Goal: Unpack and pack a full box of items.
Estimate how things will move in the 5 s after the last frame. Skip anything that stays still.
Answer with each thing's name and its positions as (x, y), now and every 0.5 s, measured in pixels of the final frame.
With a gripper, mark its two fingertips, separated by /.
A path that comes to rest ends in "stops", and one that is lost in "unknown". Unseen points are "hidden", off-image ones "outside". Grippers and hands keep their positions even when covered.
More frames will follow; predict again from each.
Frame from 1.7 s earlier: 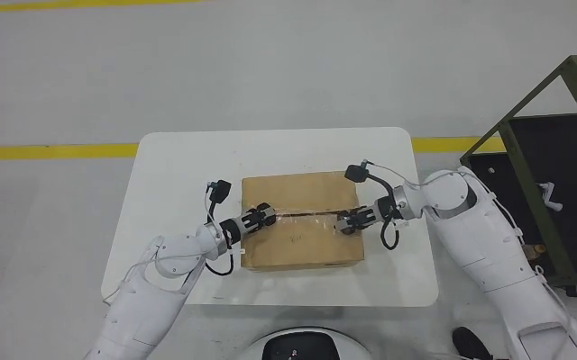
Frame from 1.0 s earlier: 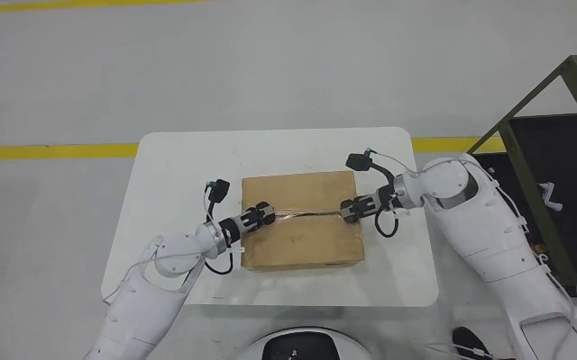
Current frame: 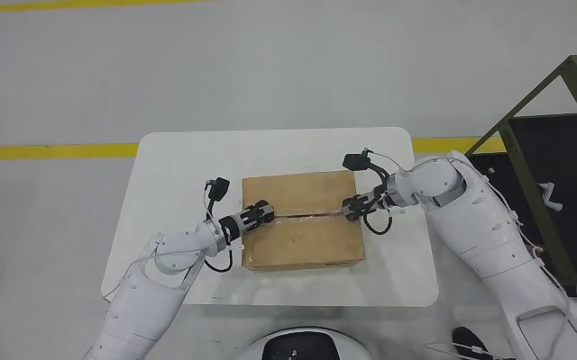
robot's left gripper: (272, 208)/(273, 208) (272, 207)/(272, 207) (271, 206)/(271, 206) (271, 206)/(271, 206) (270, 206)/(272, 205) (270, 206)/(272, 205) (268, 206)/(273, 202) (267, 208)/(275, 201) (256, 214)/(276, 196) (253, 206)/(270, 186) (241, 194)/(253, 173)
robot's right gripper: (342, 214)/(342, 214) (341, 220)/(341, 220) (341, 211)/(341, 211) (339, 206)/(339, 206) (345, 216)/(346, 216) (346, 217)/(346, 217) (342, 214)/(353, 212) (346, 207)/(363, 204) (357, 188)/(367, 188) (349, 175)/(349, 175) (341, 176)/(341, 176)

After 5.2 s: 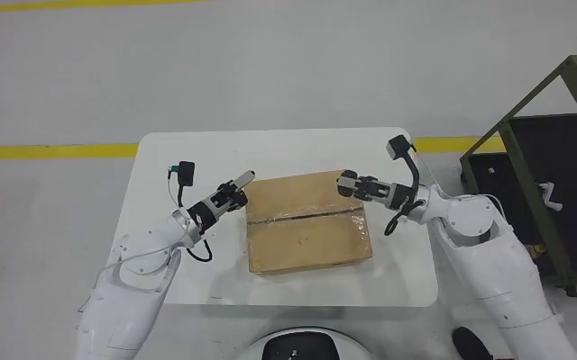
robot's left gripper: (241, 194)/(252, 173) (231, 190)/(242, 169) (215, 186)/(225, 163) (215, 186)/(225, 163) (215, 186)/(225, 163) (215, 186)/(225, 163) (215, 186)/(225, 163) (215, 186)/(225, 163) (199, 182)/(206, 157) (179, 178)/(182, 151) (175, 178)/(178, 151)
robot's right gripper: (335, 182)/(335, 182) (304, 202)/(304, 202) (299, 214)/(299, 214) (302, 201)/(302, 201) (309, 211)/(309, 211) (327, 201)/(328, 201) (336, 201)/(337, 201) (344, 200)/(344, 200) (341, 195)/(341, 195) (293, 204)/(293, 204) (278, 212)/(278, 212)

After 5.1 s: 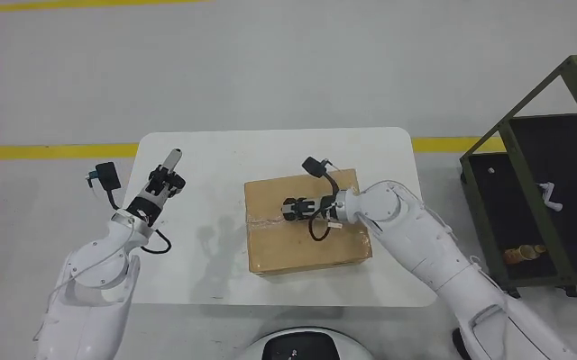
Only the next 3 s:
robot's right gripper: (281, 211)/(281, 211) (299, 208)/(299, 208) (332, 203)/(332, 203) (358, 193)/(358, 194) (391, 149)/(392, 149) (407, 148)/(407, 148) (405, 153)/(422, 149)

